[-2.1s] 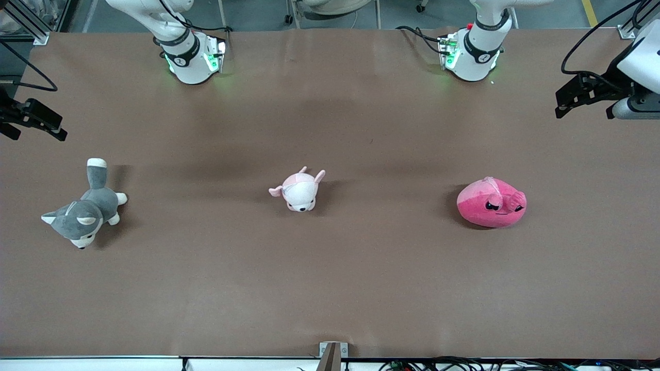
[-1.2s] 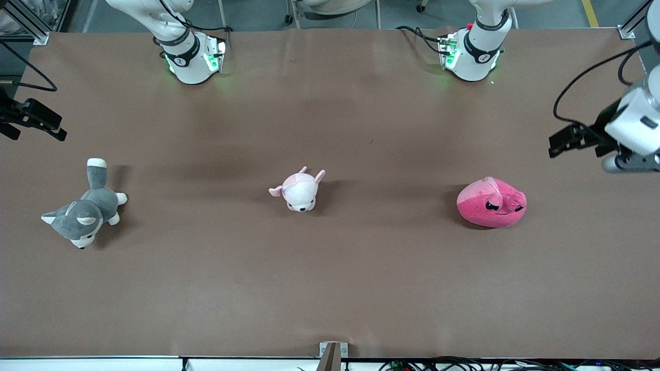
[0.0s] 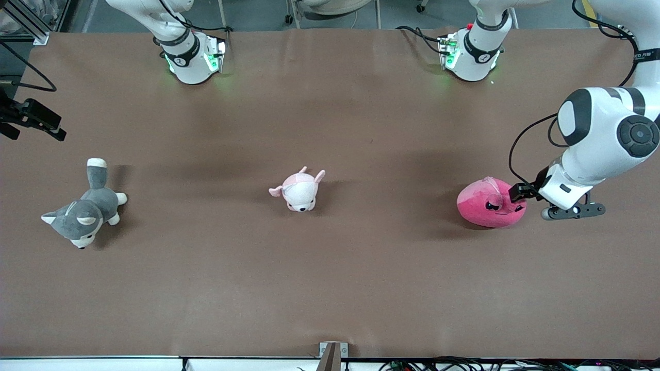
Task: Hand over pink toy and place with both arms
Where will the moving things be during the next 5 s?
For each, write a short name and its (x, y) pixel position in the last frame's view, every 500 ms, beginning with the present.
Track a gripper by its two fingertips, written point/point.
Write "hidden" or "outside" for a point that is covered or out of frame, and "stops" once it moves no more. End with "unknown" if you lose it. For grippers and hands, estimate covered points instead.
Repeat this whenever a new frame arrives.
round bright pink plush toy: (491, 203) (491, 203) (492, 202) (480, 189) (465, 177) (396, 160) (336, 151) (300, 149) (279, 143) (269, 142) (262, 142)
robot's left gripper: (513, 200)/(537, 198) (513, 202)/(532, 200) (519, 200)/(522, 200) (515, 186)/(518, 185) (487, 162)/(490, 162) (406, 136)/(409, 136) (336, 135)/(339, 134) (305, 126)/(308, 126) (284, 121)/(287, 120) (267, 118)/(270, 117) (261, 118)/(264, 117)
robot's right gripper: (19, 136)/(62, 137) (19, 136)/(62, 137) (19, 136)/(62, 137) (19, 136)/(62, 137) (42, 138)/(79, 137) (101, 143)/(124, 137) (144, 151)/(166, 143) (181, 150)/(201, 140) (208, 144)/(229, 134) (223, 142)/(243, 132) (224, 138)/(245, 129)

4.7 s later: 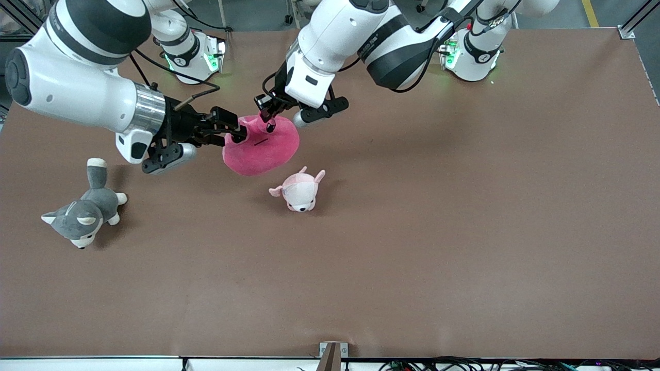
round bright pink plush toy: (261, 145) (263, 140) (266, 137) (267, 134) (246, 137) (237, 144) (214, 169) (198, 189) (186, 193) (193, 196) (193, 199)
robot's left gripper: (263, 119)/(266, 118) (260, 117)/(263, 116) (259, 116)/(262, 115) (259, 116)/(262, 115) (255, 118)/(267, 114) (259, 130)/(289, 120) (311, 161)/(345, 149) (421, 198)/(459, 190) (497, 184)/(540, 178) (523, 149)/(570, 147) (542, 115)/(587, 111)
robot's right gripper: (225, 142)/(246, 132) (223, 138)/(244, 128) (227, 134)/(243, 126) (234, 126)/(237, 125) (229, 120)/(232, 118) (209, 128)/(212, 127) (171, 160)/(174, 160) (176, 183)/(178, 183) (165, 189)/(167, 189) (168, 191)/(170, 190) (164, 195)/(169, 195)

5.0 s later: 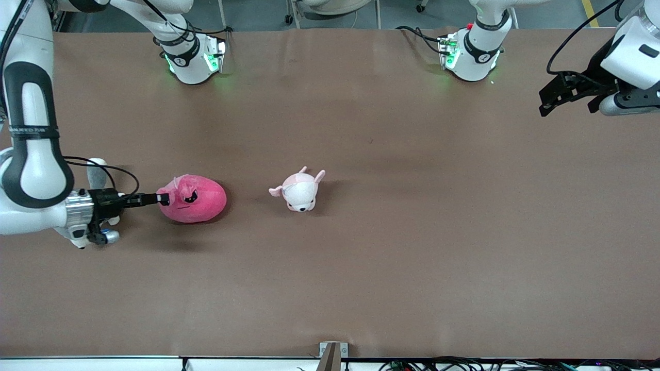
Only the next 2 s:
robot's right gripper: (163, 196)/(168, 196) (89, 190)/(112, 185) (16, 158)/(57, 154) outside/(35, 129) (11, 120)/(55, 121)

